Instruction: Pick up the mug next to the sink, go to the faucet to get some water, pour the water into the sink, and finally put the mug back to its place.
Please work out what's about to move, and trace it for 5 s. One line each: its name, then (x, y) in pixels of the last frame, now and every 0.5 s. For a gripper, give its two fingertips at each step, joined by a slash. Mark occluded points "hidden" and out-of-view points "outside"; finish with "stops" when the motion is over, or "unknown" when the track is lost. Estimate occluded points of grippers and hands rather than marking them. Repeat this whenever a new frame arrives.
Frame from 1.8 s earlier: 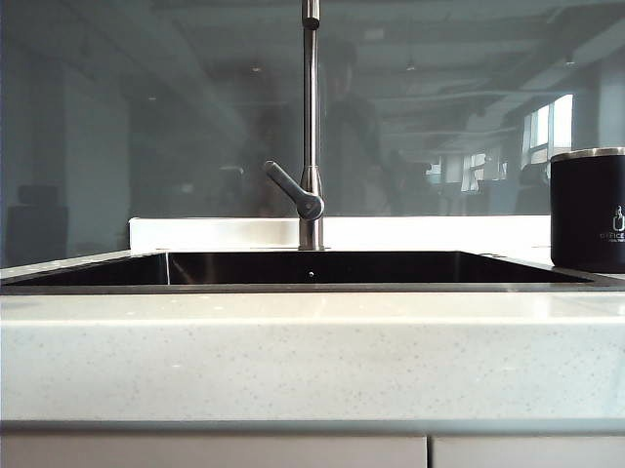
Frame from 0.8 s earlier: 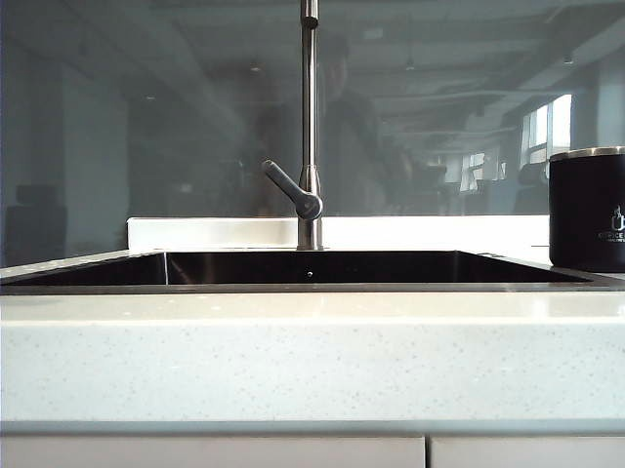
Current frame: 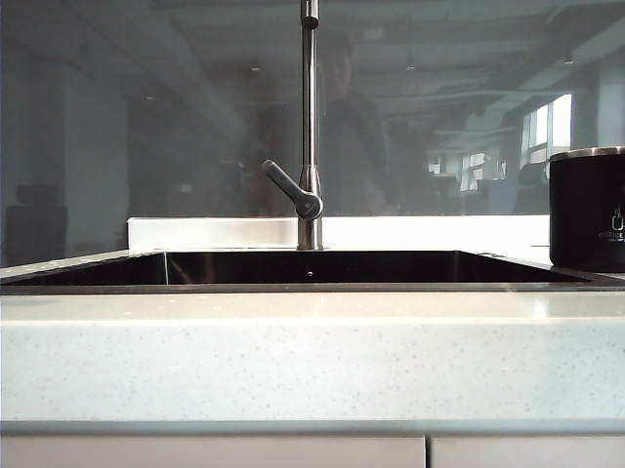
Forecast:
black mug: (599, 210) (600, 209) (512, 146) (417, 89) (344, 92) (312, 88) (310, 83) stops
robot's left gripper: outside outside outside outside (122, 145)/(126, 144) (225, 205)/(236, 194) (237, 176)/(253, 159) (259, 172)/(274, 155) (275, 161)/(288, 144) (281, 165)/(287, 145) (266, 160)/(282, 146)
robot's right gripper: outside outside outside (451, 88)/(453, 89) (386, 104)/(388, 104) (346, 95)/(348, 96) (350, 91)/(352, 92) stops

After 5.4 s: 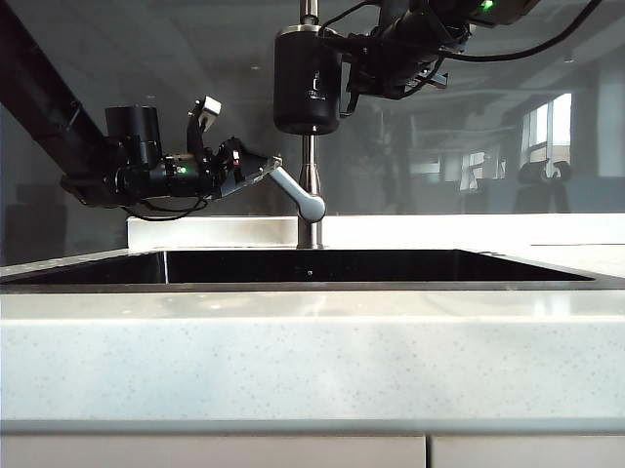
black mug: (309, 81) (310, 82) (310, 83) (310, 89) (330, 100) (375, 103) (384, 104) (387, 99) (382, 96) (377, 107) (405, 123)
robot's left gripper: (262, 174)/(281, 161) (261, 174)/(281, 163) (252, 175)/(278, 164) (241, 175)/(267, 163) (250, 162)/(261, 143) stops
robot's right gripper: (351, 88)/(352, 89) (351, 89)/(353, 90) (351, 91)/(353, 91) (351, 91)/(353, 91) (363, 89)/(365, 89) (389, 61)/(390, 59) (376, 57)/(377, 55) (358, 51)/(358, 49) (350, 52)/(349, 50) (361, 60)/(361, 58) (423, 93)/(425, 92)

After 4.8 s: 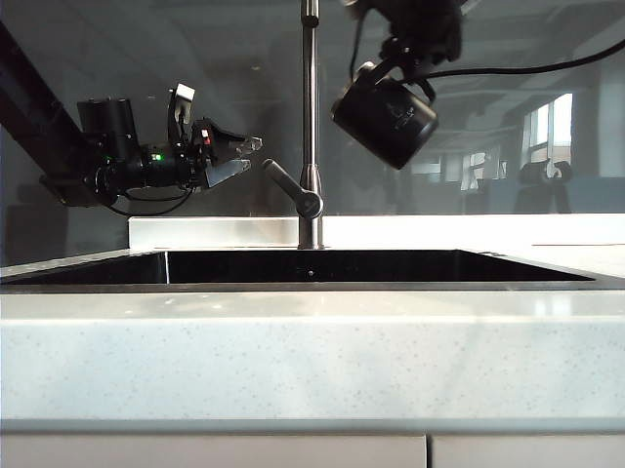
black mug: (385, 116) (439, 134) (545, 166) (593, 185) (584, 203) (582, 206) stops
robot's right gripper: (408, 81)/(410, 80) (473, 121)/(475, 121) (602, 156)/(604, 156) outside outside outside outside outside outside outside outside

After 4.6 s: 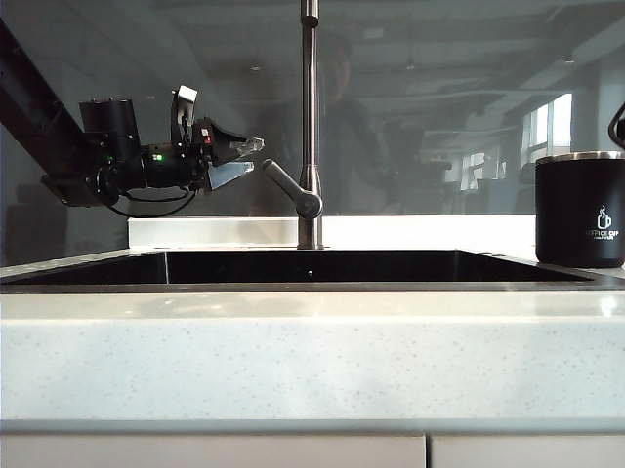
robot's left gripper: (253, 165)/(263, 143) (258, 140)/(258, 138) (237, 105)/(237, 102) (232, 51)/(231, 48) outside outside outside outside outside outside outside

